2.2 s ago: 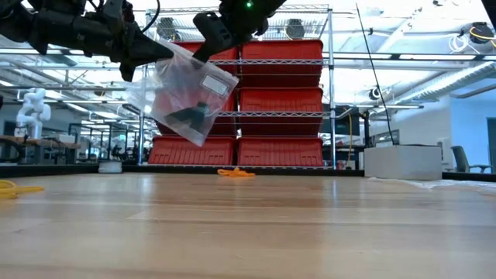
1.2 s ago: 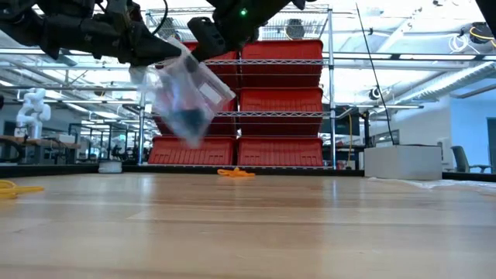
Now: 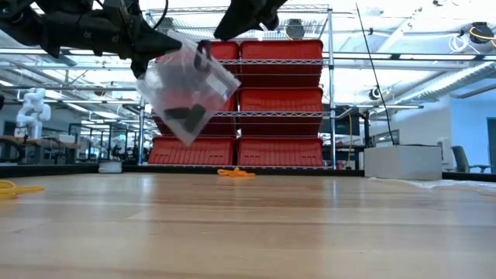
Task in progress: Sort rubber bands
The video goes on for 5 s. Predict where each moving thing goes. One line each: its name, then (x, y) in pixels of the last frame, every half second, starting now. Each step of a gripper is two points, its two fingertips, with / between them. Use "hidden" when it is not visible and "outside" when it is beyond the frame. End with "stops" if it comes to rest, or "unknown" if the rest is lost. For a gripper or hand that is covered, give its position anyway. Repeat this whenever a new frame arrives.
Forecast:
clear zip bag with black bands: (188, 88) (191, 84) (192, 81) (209, 62) (204, 79) (199, 96) (194, 113) (196, 127) (198, 140) (182, 129) (165, 129)
black rubber band: (202, 56) (205, 50) (202, 55) (213, 39) (203, 70) (193, 102) (183, 133) (192, 144) (201, 155) (173, 143) (145, 140)
robot's left gripper: (181, 46)/(181, 46) (181, 43)/(181, 43) (180, 40)/(180, 40) (182, 33)/(182, 33) (189, 30)/(189, 30) (193, 29)/(193, 29) (186, 72)/(186, 72) (173, 93)/(173, 93) (179, 126)/(179, 126) (195, 84)/(195, 84) (161, 92)/(161, 92)
robot's right gripper: (215, 37)/(221, 40) (232, 73)/(239, 74) (229, 69)/(230, 69) (241, 42)/(241, 42) (242, 41)/(242, 41) (255, 47)/(255, 47) (282, 72)/(285, 71) (320, 119)/(323, 118) (328, 141)/(332, 140) (322, 134)/(325, 134) (320, 133)/(323, 133)

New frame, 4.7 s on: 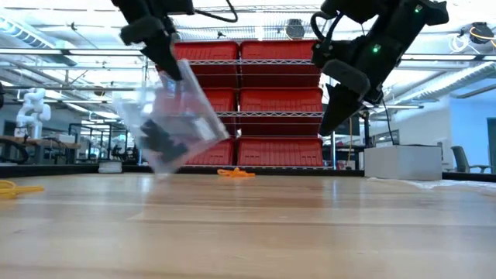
clear zip bag with black bands: (171, 118) (161, 137) (198, 151) (235, 165) (257, 173) (259, 173) (245, 172) (241, 173) (240, 174) (241, 169) (244, 144)
black rubber band: (153, 133) (139, 144) (184, 157) (228, 169) (254, 177) (254, 177) (221, 176) (213, 176) (212, 177) (215, 173) (228, 156)
robot's left gripper: (177, 78)/(177, 78) (177, 111)/(177, 111) (258, 132)/(258, 130) (284, 114)/(280, 103) (282, 95)/(274, 80) (254, 92)/(249, 82) (193, 73)/(189, 64) (184, 49)/(181, 39) (184, 43)/(180, 33) (186, 48)/(182, 39) (186, 50)/(183, 41)
robot's right gripper: (321, 134)/(324, 133) (320, 133)/(323, 133) (336, 134)/(338, 135) (337, 151)/(342, 153) (325, 163)/(326, 163) (320, 182)/(320, 183) (287, 177)/(287, 177) (275, 153)/(275, 153) (270, 157)/(272, 158) (259, 178)/(271, 182) (260, 153)/(261, 154)

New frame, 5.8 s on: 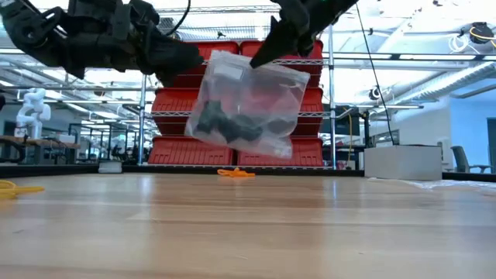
clear zip bag with black bands: (248, 104) (247, 103) (246, 103) (246, 104) (246, 107) (245, 110) (243, 112) (259, 124) (266, 132) (260, 134) (260, 134)
black rubber band: (248, 129) (248, 130) (247, 132) (246, 135) (246, 138) (243, 140) (241, 143) (262, 157) (271, 166) (263, 168) (263, 168)
robot's left gripper: (203, 60)/(199, 52) (217, 57)/(212, 48) (216, 51)/(214, 48) (216, 47)/(216, 47) (215, 49)/(215, 49) (215, 50)/(215, 50) (215, 50)/(215, 50) (215, 49)/(215, 49) (214, 46)/(214, 46) (214, 68)/(211, 63) (211, 78)/(205, 72)
robot's right gripper: (251, 64)/(251, 64) (250, 62)/(250, 62) (249, 62)/(249, 62) (245, 49)/(246, 51) (219, 48)/(223, 54) (228, 62)/(228, 62) (234, 66)/(234, 66) (242, 73)/(242, 73) (254, 84)/(255, 84) (255, 75)/(255, 75) (249, 69)/(252, 72)

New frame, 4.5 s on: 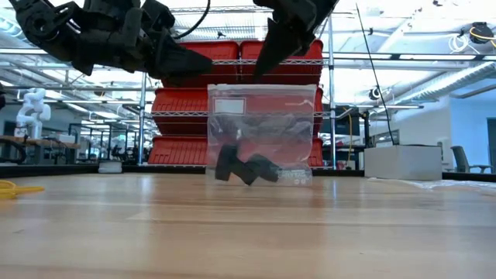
robot's left gripper: (214, 68)/(211, 63) (211, 78)/(205, 72) (210, 87)/(206, 82) (214, 96)/(210, 92) (216, 91)/(214, 89) (215, 89)/(215, 89) (217, 87)/(217, 87) (217, 89)/(217, 89) (216, 91)/(216, 91) stops
robot's right gripper: (255, 75)/(255, 75) (249, 69)/(252, 72) (227, 61)/(233, 66) (227, 87)/(231, 89) (224, 84)/(227, 86) (223, 86)/(227, 88) (225, 88)/(225, 89) (249, 86)/(249, 87) (281, 97)/(281, 97) (302, 103)/(302, 103) (309, 106)/(309, 106)

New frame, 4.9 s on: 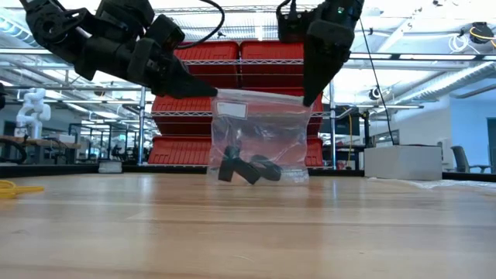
clear zip bag with black bands: (260, 138) (259, 141) (258, 144) (251, 160) (244, 175) stops
black rubber band: (266, 168) (266, 169) (265, 169) (259, 171) (253, 174) stops
empty clear zip bag: (430, 184) (430, 184) (430, 184) (430, 184) (430, 184) (430, 184) (430, 184) (430, 184) (430, 184) (429, 182) (380, 165)
robot's left gripper: (215, 94)/(215, 94) (214, 100)/(214, 100) (214, 100)/(214, 100) (215, 95)/(216, 94) (207, 95)/(208, 94) (205, 95)/(206, 93) (205, 95)/(206, 94) (205, 95)/(206, 94) (205, 95)/(206, 94) (205, 94)/(207, 93) (197, 87)/(198, 86)
robot's right gripper: (309, 106)/(309, 106) (315, 97)/(316, 97) (300, 95)/(300, 96) (296, 93)/(296, 94) (335, 123)/(337, 122) (390, 179)/(402, 173) (384, 179)/(391, 176) (389, 173)/(392, 171) (379, 176)/(388, 172) (389, 182)/(390, 181) (350, 152)/(351, 152)

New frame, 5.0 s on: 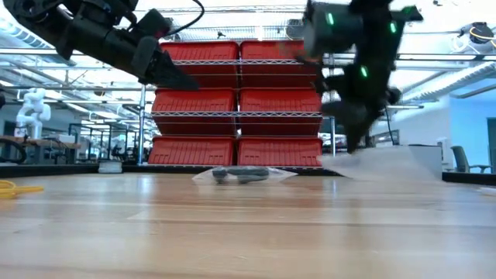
empty clear zip bag: (380, 165) (309, 123) (276, 97) (270, 93) (271, 93) (268, 91) (270, 91) (270, 88) (266, 94) (265, 100) (265, 101)
robot's left gripper: (197, 87)/(198, 86) (205, 69)/(201, 64) (221, 51)/(214, 42) (226, 48)/(220, 37) (226, 42)/(222, 36) (223, 34)/(222, 32) (224, 37)/(220, 33) (222, 38)/(219, 34) (222, 40)/(222, 40) (226, 45)/(226, 45) (226, 46)/(226, 46)
robot's right gripper: (350, 152)/(351, 152) (289, 68)/(289, 68) (271, 38)/(271, 38) (266, 32)/(266, 32) (266, 31)/(266, 31) (264, 30)/(264, 30) (264, 30)/(264, 30) (262, 28)/(262, 28) (259, 26)/(259, 27) (234, 16)/(239, 25) (224, 40)/(228, 45)

